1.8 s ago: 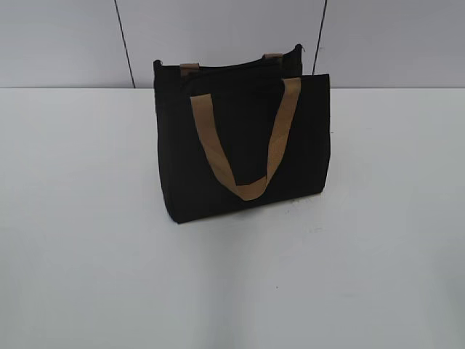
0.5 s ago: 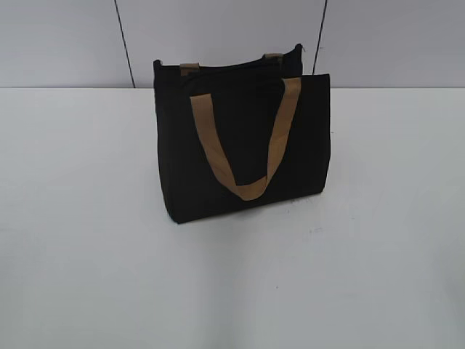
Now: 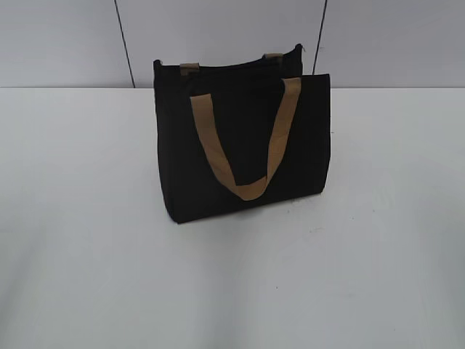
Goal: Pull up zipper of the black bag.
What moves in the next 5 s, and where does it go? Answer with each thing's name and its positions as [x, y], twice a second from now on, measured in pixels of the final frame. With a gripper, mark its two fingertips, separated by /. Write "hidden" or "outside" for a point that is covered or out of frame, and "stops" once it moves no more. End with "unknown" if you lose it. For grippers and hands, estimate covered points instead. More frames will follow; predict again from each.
metal zipper pull with ring: hidden hidden hidden hidden hidden hidden hidden [142, 96] [146, 85] [153, 76] [156, 65]
robot's left gripper: outside outside/[18, 145] [83, 138]/[99, 163] [136, 141]/[146, 164] [165, 148]/[174, 170] [171, 150]/[178, 166] [167, 158]/[169, 162] [138, 112]/[140, 115] [126, 65]/[128, 68] [109, 42]/[110, 44] [99, 21]/[100, 23]
robot's right gripper: outside outside outside outside outside outside outside outside outside [286, 13]/[307, 3] [194, 50]/[217, 38]

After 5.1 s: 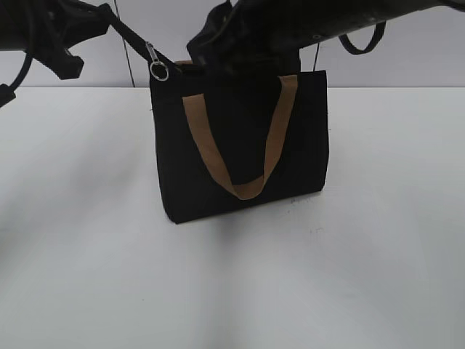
metal zipper pull with ring: [156, 63] [160, 70] [159, 79] [159, 79] [159, 79] [158, 79] [157, 79] [156, 79] [153, 70] [159, 69] [201, 64]
robot's left gripper: [101, 21]/[103, 22] [107, 31]/[108, 33] [110, 47]/[111, 48] [110, 47]/[111, 49] [110, 46]/[111, 48] [110, 46]/[112, 48] [114, 45]/[115, 47] [115, 45]/[116, 47] [99, 49]/[100, 50] [90, 88]/[91, 89] [75, 87]/[77, 89]
robot's right gripper: [193, 54]/[214, 41] [193, 87]/[208, 69] [191, 86]/[205, 69] [154, 71]/[168, 56] [156, 84]/[169, 71] [157, 84]/[168, 72] [158, 96]/[169, 85] [160, 93]/[167, 86] [163, 86]/[163, 86] [176, 66]/[176, 66] [222, 61]/[222, 61]

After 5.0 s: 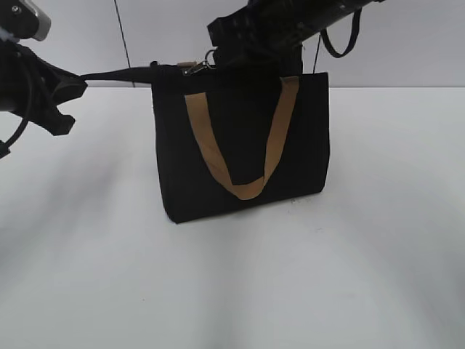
metal zipper pull with ring: [201, 64] [264, 58] [294, 57] [286, 66] [283, 70] stops
robot's left gripper: [75, 87]/[77, 89] [73, 88]/[74, 89] [73, 88]/[74, 89] [88, 78]/[101, 93] [75, 58]/[106, 67] [4, 70]/[39, 76] outside outside outside outside outside
robot's right gripper: [222, 61]/[222, 61] [283, 57]/[283, 57] [314, 59]/[314, 59] [316, 37]/[334, 35] [344, 24]/[361, 16] [423, 24]/[447, 13] outside outside outside outside outside

